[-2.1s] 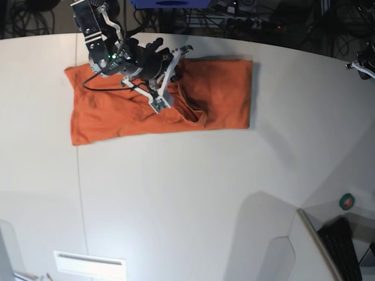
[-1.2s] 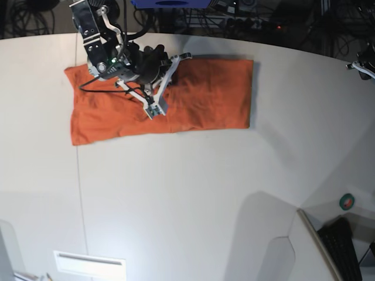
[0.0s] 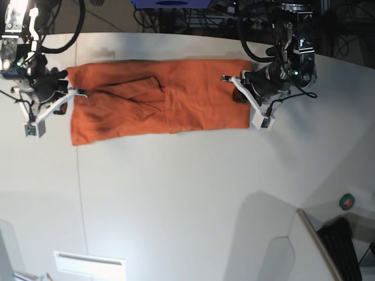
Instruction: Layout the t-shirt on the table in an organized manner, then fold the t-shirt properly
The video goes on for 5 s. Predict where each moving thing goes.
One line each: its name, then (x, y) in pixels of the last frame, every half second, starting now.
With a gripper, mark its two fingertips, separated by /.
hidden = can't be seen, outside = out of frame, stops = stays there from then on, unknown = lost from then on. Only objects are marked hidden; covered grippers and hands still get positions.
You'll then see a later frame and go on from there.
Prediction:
orange t-shirt: (160, 98) (165, 101) stops
robot's left gripper: (234, 99)/(234, 99) (240, 112)/(240, 112) (290, 129)/(290, 129) (314, 92)/(314, 92) (282, 102)/(282, 102) (298, 102)/(298, 102) (250, 101)/(250, 101) (260, 83)/(260, 83) (262, 110)/(262, 110) (254, 95)/(253, 95) (325, 98)/(325, 98)
robot's right gripper: (60, 115)/(60, 115) (50, 112)/(49, 112) (70, 119)/(57, 110) (90, 105)/(74, 100) (151, 90)/(151, 90) (191, 90)/(191, 90) (189, 91)/(189, 91) (188, 91)/(187, 91) (188, 91)/(188, 91) (181, 94)/(181, 94) (108, 125)/(108, 125)

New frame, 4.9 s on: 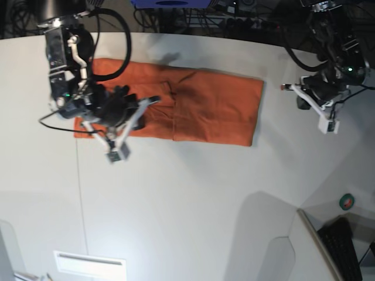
orange t-shirt: (167, 103) (167, 103) (167, 103) (167, 103) (167, 103) (167, 103) (166, 104) (165, 104) (156, 104) (147, 105) (160, 105)
robot's left gripper: (299, 106)/(299, 106) (342, 91)/(342, 91) (308, 104)/(308, 104) (283, 110)/(283, 110) (266, 107)/(266, 107) (259, 103)/(259, 103) (257, 99)/(257, 99) (257, 99)/(257, 99) (251, 95)/(251, 95) (252, 101)/(252, 101) (223, 105)/(223, 105)
robot's right gripper: (147, 127)/(146, 127) (79, 118)/(55, 110) (94, 106)/(71, 98) (96, 107)/(75, 100) (109, 104)/(88, 99) (109, 104)/(88, 99) (112, 111)/(92, 105) (105, 104)/(97, 102) (88, 110)/(86, 109) (87, 118)/(85, 118) (146, 114)/(144, 115)

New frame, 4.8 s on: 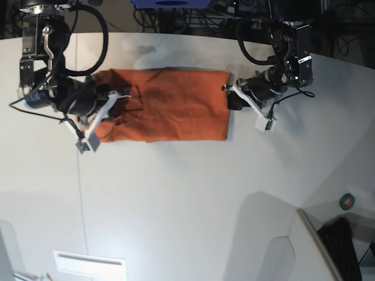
orange t-shirt: (155, 105) (169, 105) (180, 106) (186, 106) stops
robot's left gripper: (231, 105)/(231, 105) (223, 105)/(223, 105) (229, 105)/(229, 105) (230, 105)/(230, 105) (230, 105)/(230, 105) (254, 96)/(254, 96) (342, 71)/(341, 71) (355, 72)/(355, 72) (363, 63)/(363, 63) stops
robot's right gripper: (117, 117)/(115, 117) (162, 122)/(159, 123) (196, 116)/(194, 116) (208, 116)/(205, 117) (212, 108)/(210, 109) (209, 110)/(207, 110) (221, 110)/(200, 114) (255, 103)/(235, 114) (165, 126)/(165, 126) (182, 131)/(182, 131) (216, 156)/(216, 156)

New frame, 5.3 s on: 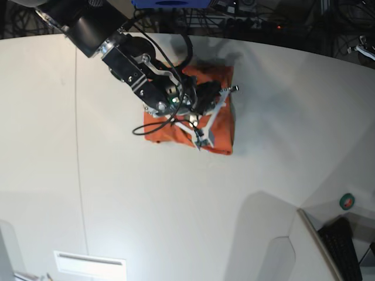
orange t-shirt: (189, 107) (189, 107) (189, 107) (189, 107) (189, 107) (187, 105) (189, 97) (187, 91) (164, 92) (163, 89) (161, 91)
robot's left gripper: (362, 62)/(362, 62) (351, 70)/(351, 70) (316, 95)/(316, 95) (275, 105)/(243, 97) (245, 104)/(216, 100) (228, 104)/(210, 105) (218, 97)/(214, 97) (199, 110)/(197, 106) (166, 118)/(166, 114) (166, 115)/(165, 111) (161, 123)/(161, 114)
robot's right gripper: (211, 111)/(211, 111) (216, 88)/(216, 88) (221, 104)/(221, 104) (137, 139)/(137, 139) (133, 128)/(133, 128) (113, 131)/(113, 131) (78, 134)/(78, 134) (70, 126)/(70, 126) (71, 118)/(71, 118) stops

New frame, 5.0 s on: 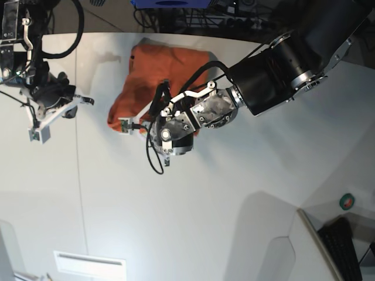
robot's left gripper: (161, 123)/(161, 114) (165, 164)/(157, 130) (184, 117)/(184, 117) (179, 86)/(179, 86) (185, 71)/(185, 71) (195, 70)/(195, 70) (202, 64)/(202, 64) (198, 63)/(198, 63) (226, 76)/(226, 76) (227, 47)/(227, 47) outside
robot's right gripper: (71, 118)/(71, 118) (71, 114)/(71, 114) (129, 77)/(129, 77) (153, 65)/(153, 65) (151, 60)/(151, 60) (144, 66)/(143, 66) (125, 73)/(125, 73) (117, 76)/(117, 76) (65, 82)/(65, 82) (61, 42)/(61, 42) outside

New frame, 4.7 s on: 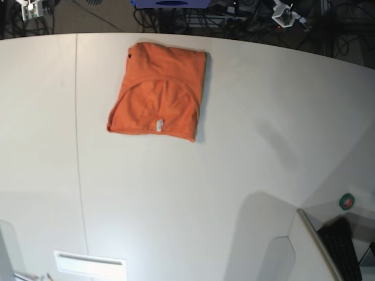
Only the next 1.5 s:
robot's left gripper: (251, 28)/(251, 28) outside outside outside
robot's right gripper: (52, 17)/(51, 17) outside outside outside

